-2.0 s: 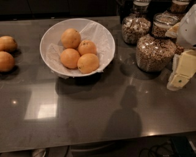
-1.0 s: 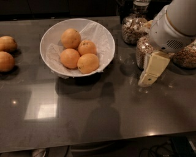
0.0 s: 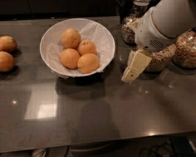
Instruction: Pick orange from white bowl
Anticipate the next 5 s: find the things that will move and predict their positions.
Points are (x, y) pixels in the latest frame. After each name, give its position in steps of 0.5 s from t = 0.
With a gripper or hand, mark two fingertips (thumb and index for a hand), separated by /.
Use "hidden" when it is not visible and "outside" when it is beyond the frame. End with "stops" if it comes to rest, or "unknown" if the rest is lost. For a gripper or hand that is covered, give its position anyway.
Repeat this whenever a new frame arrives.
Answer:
robot gripper: (126, 80)/(129, 27) (119, 77)/(125, 26) (112, 74)/(121, 25) (105, 70)/(119, 25) (100, 67)/(120, 28) (97, 65)/(120, 33) (95, 67)/(118, 34) (88, 68)/(109, 37) (86, 67)/(106, 36) (80, 66)/(98, 36) (80, 65)/(98, 37)
human hand: outside outside outside outside outside outside outside (121, 10)/(119, 12) (117, 7)/(119, 9) outside outside

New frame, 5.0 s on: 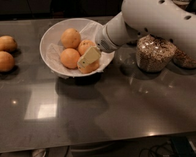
robot gripper: (80, 65)/(98, 37) (82, 64)/(97, 41) (81, 67)/(96, 45) (80, 70)/(94, 48) (79, 73)/(93, 52) (79, 73)/(92, 52) (79, 73)/(92, 53) (80, 73)/(92, 54) (80, 73)/(92, 55) (80, 72)/(92, 55) (82, 70)/(93, 52)

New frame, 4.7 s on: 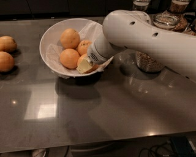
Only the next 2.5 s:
large orange: (88, 63) (90, 60) (91, 56) (93, 50) (90, 42) (87, 39)
orange with dark blemishes: (86, 49) (88, 52) (90, 56) (92, 59) (92, 61) (91, 61)
pale orange: (70, 39) (72, 42) (75, 44) (77, 47) (79, 48) (79, 49)
robot gripper: (80, 72)/(92, 55) (82, 68)/(93, 51) (85, 64)/(95, 46) (87, 59)/(95, 39) (86, 54)/(91, 31) (84, 51)/(87, 26)

